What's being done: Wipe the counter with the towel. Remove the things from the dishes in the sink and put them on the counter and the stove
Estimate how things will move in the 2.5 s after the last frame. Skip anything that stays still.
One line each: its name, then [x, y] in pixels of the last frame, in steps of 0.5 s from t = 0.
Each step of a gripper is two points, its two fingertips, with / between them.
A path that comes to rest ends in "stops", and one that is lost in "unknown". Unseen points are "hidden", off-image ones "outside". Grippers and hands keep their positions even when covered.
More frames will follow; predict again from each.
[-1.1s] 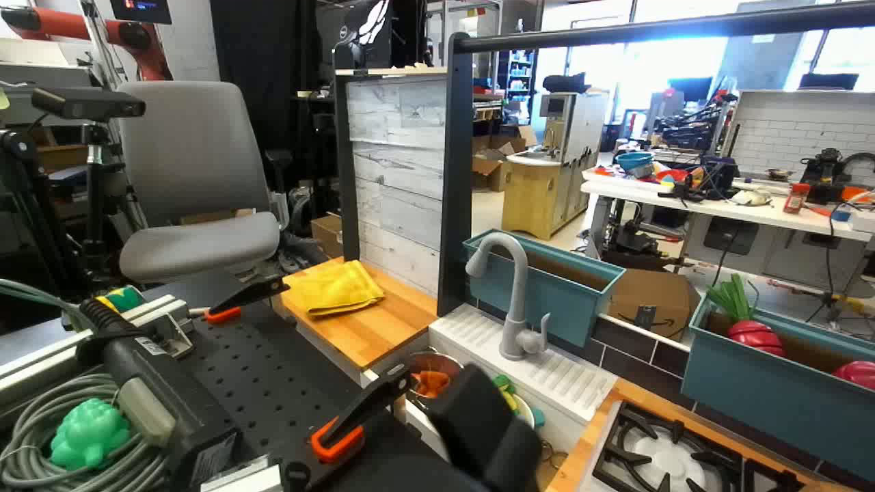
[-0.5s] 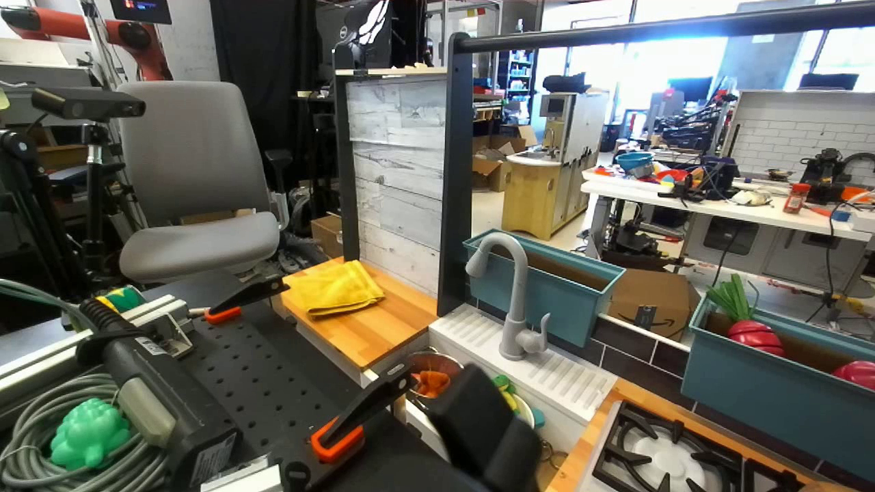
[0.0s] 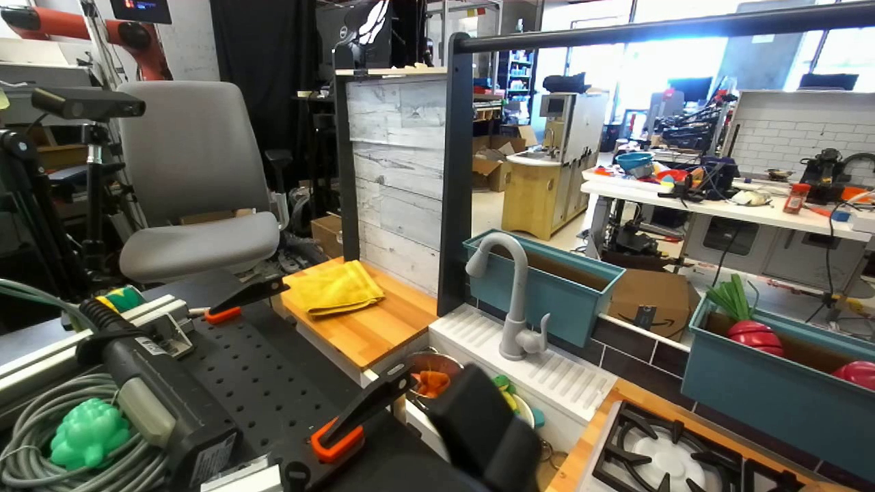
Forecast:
gripper: outside [594, 77]/[528, 98] [608, 170]/[541, 182] [533, 210]/[477, 212] [438, 263]/[396, 269] [386, 253]/[353, 254]

